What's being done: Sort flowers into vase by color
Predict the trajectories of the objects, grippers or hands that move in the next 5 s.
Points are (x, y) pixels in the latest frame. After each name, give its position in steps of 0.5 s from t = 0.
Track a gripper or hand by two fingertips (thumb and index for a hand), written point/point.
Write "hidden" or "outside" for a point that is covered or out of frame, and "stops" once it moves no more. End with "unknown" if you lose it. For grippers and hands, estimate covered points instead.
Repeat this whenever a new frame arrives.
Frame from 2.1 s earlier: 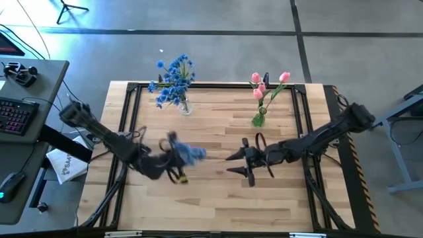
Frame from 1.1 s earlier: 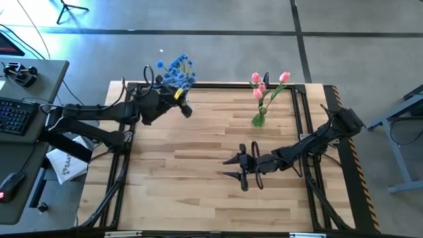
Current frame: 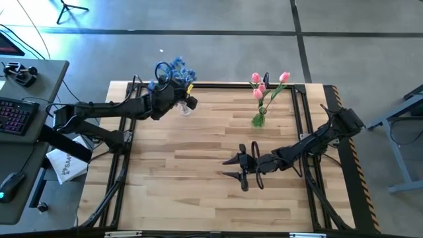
blue flower sprig: (180, 79) (183, 79) (183, 83) (185, 86) (186, 88) (187, 88) (186, 88) (187, 89) (188, 91) (186, 91) (173, 86)
bunch of blue flowers: (172, 82) (172, 83) (173, 83) (173, 83) (173, 83) (173, 83) (172, 82) (172, 82) (171, 82) (170, 80) (162, 77)
clear glass vase: (184, 106) (183, 107) (182, 107) (182, 107) (182, 107) (182, 107) (182, 107) (182, 107) (181, 106) (180, 105) (175, 102)
robot's left gripper: (190, 81)/(190, 81) (188, 84)/(191, 86) (186, 83)/(191, 88) (184, 85)/(190, 89) (182, 88)/(189, 96) (185, 84)/(192, 93) (183, 92)/(183, 93) (184, 88)/(187, 91) (180, 82)/(185, 88) (185, 84)/(188, 88) (187, 84)/(190, 87)

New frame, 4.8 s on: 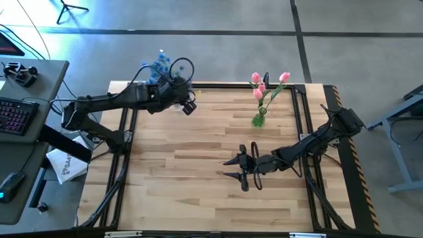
robot's left gripper: (185, 87)/(188, 90) (189, 89)/(192, 92) (177, 141)/(179, 145) (183, 159)/(184, 162) (185, 151)/(186, 154) (185, 151)/(186, 154) (185, 152)/(186, 155) (185, 149)/(187, 152) (192, 147)/(193, 150) (177, 129)/(178, 131) (163, 130)/(163, 131)
robot's right gripper: (223, 174)/(223, 165) (225, 174)/(224, 166) (252, 168)/(254, 161) (252, 158)/(255, 152) (257, 128)/(262, 124) (259, 121)/(264, 117) (261, 140)/(261, 139) (274, 140)/(274, 140) (270, 145)/(270, 145) stops

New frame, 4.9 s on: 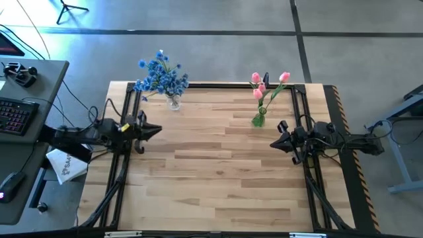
human hand: outside outside outside outside outside outside outside outside (0, 216)/(4, 210) (0, 196)/(7, 190) (0, 183)/(9, 176)
robot's left gripper: (162, 128)/(162, 129) (164, 137)/(164, 137) (165, 142)/(165, 142) stops
robot's right gripper: (271, 145)/(271, 145) (271, 146)/(271, 146) (268, 143)/(268, 143) (265, 136)/(265, 136) stops

